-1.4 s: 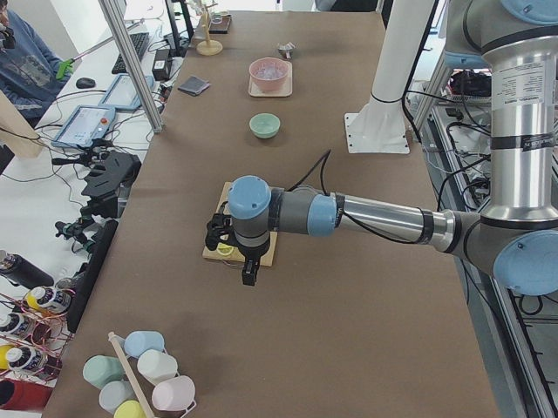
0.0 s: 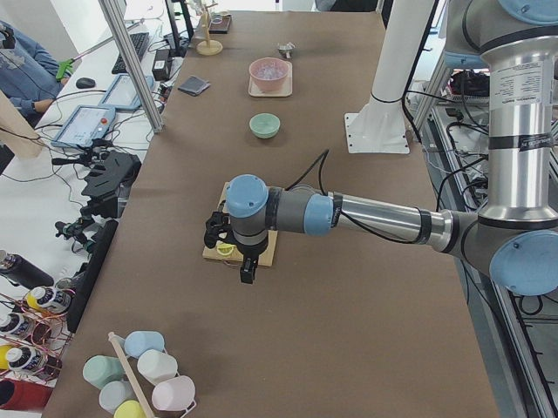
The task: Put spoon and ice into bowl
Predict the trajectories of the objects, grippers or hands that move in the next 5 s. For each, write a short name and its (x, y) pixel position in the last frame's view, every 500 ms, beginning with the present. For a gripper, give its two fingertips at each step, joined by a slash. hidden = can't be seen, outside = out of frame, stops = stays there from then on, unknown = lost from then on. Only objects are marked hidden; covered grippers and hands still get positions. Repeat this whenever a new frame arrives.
clear ice cube: (271, 73) (271, 73) (271, 73) (271, 73) (271, 73) (271, 73) (271, 73) (271, 73) (271, 73) (267, 78) (263, 83)
left gripper: (247, 283)/(248, 279) (242, 282)/(243, 278) (237, 282)/(239, 277) (229, 272)/(230, 268) (214, 252)/(216, 247) (211, 239)/(212, 235) (209, 236)/(211, 232) (209, 237)/(211, 233) (210, 239)/(212, 234) (211, 230)/(213, 226) (212, 222)/(214, 217)
right gripper: outside outside outside outside (274, 36)/(274, 33) (274, 59)/(274, 57) (269, 69)/(270, 67) (269, 73)/(270, 70) (271, 75)/(271, 72) (267, 79)/(267, 76) (263, 83)/(264, 81)

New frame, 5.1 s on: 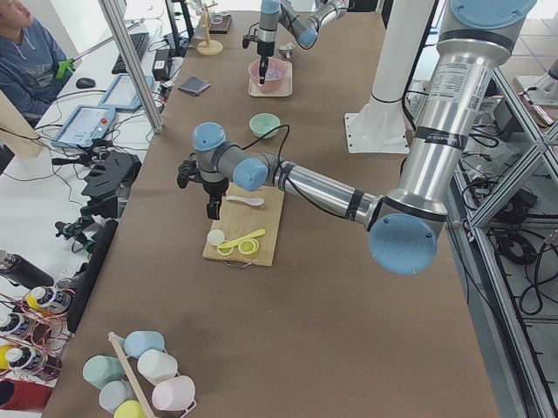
white spoon: (248, 200) (248, 200) (248, 200) (248, 200) (248, 200) (248, 179) (248, 158) (254, 130) (257, 118) (256, 122) (256, 126)
clear ice cube: (262, 84) (261, 97) (261, 109) (261, 121) (263, 129) hidden hidden (263, 129) stops
left gripper: (213, 219)/(214, 215) (219, 217)/(221, 212) (226, 214)/(227, 208) (232, 211)/(233, 205) (235, 208)/(237, 201) (237, 185)/(239, 179) (239, 161)/(240, 157) (247, 132)/(248, 129) (243, 141)/(245, 137) (230, 179)/(231, 174) (216, 216)/(218, 211)
right gripper: (262, 84)/(262, 82) (261, 97)/(262, 94) (261, 109)/(262, 107) (261, 120)/(261, 117) (260, 118)/(261, 113) (259, 105)/(260, 101) (259, 92)/(260, 89) (257, 68)/(258, 65) (256, 49)/(257, 46) (255, 38)/(256, 35) (254, 27)/(255, 23)

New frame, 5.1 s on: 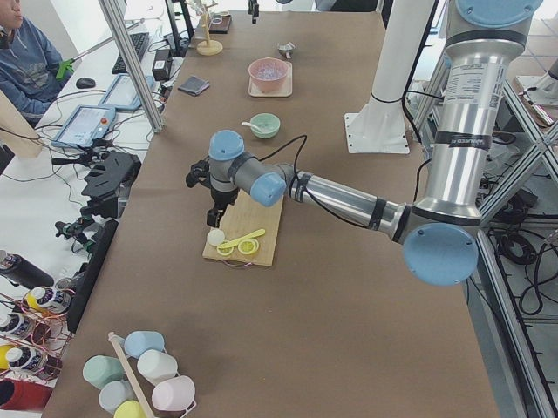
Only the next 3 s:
left gripper: (212, 227)/(214, 221) (222, 269)/(224, 262) (223, 278)/(225, 271) (222, 282)/(225, 275) (225, 284)/(227, 277) (229, 284)/(232, 277) (233, 284)/(236, 277)
right gripper: (254, 24)/(255, 20) (259, 14)/(260, 12) (261, 13)/(261, 10) stops

